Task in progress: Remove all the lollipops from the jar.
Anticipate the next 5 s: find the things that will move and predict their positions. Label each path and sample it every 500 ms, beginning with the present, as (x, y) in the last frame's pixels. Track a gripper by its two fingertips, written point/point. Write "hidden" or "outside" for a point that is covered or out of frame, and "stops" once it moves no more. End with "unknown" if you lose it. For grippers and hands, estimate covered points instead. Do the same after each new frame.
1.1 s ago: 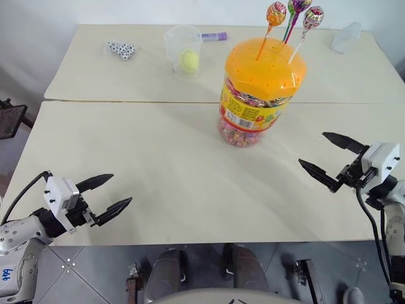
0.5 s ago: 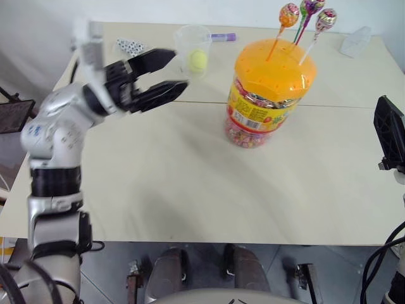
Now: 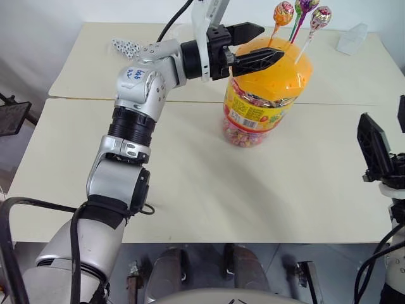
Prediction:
orange lollipop: (278, 28) (261, 18) (184, 65) (121, 165) (143, 169) (154, 168) stops
pink lollipop with white stick: (314, 31) (314, 31) (312, 32) (314, 33) (311, 32) (308, 31) (318, 76) (337, 151) (316, 158) (289, 146) (288, 144)
purple lollipop: (303, 15) (302, 16) (300, 16) (304, 18) (300, 16) (297, 15) (293, 15) (289, 14) (292, 14) (298, 14) (304, 12)
green lollipop: (299, 16) (297, 17) (296, 18) (300, 19) (296, 17) (293, 16) (289, 16) (283, 15) (287, 15) (294, 16) (295, 16)
left gripper: (265, 29)/(284, 53) (256, 22)/(262, 28) (184, 65)/(188, 65) (113, 162)/(120, 167) (118, 117)/(128, 135) (129, 82)/(140, 110) (147, 93)/(157, 124) (172, 115)/(179, 150) (160, 98)/(170, 129) (137, 58)/(152, 78) (140, 60)/(155, 81)
right gripper: (403, 95)/(364, 113) (380, 93)/(342, 116) (330, 104)/(304, 139) (293, 130)/(280, 168) (311, 72)/(289, 98) (309, 39)/(295, 49) (317, 83)/(312, 86) (340, 155)/(338, 156) (321, 127)/(310, 138) (301, 25)/(288, 37) (300, 10)/(293, 16)

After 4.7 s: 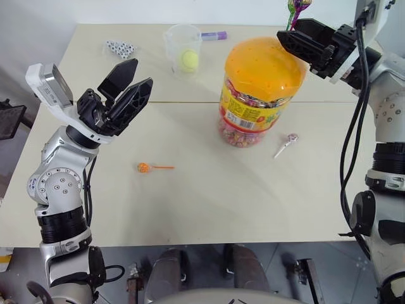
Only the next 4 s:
pink lollipop with white stick: (287, 144) (289, 144) (285, 142) (281, 140) (274, 139) (271, 138) stops
purple lollipop: (297, 14) (309, 11) (303, 64) (297, 116) (291, 145) stops
green lollipop: (292, 15) (296, 16) (295, 16) (295, 16) (292, 15) (291, 12) (331, 95) (332, 136) (321, 151)
left gripper: (137, 60)/(153, 79) (142, 60)/(157, 83) (142, 54)/(158, 74) (142, 47)/(158, 65) (148, 47)/(165, 64) (152, 51)/(169, 68) (185, 106)/(194, 137) (176, 125)/(184, 157) (144, 132)/(158, 160)
right gripper: (292, 22)/(277, 34) (306, 3)/(303, 5) (312, 9)/(304, 15) (318, 15)/(304, 26) (303, 18)/(286, 27) (288, 11)/(281, 15) (329, 96)/(325, 99) (332, 126)/(322, 142) (315, 127)/(303, 162)

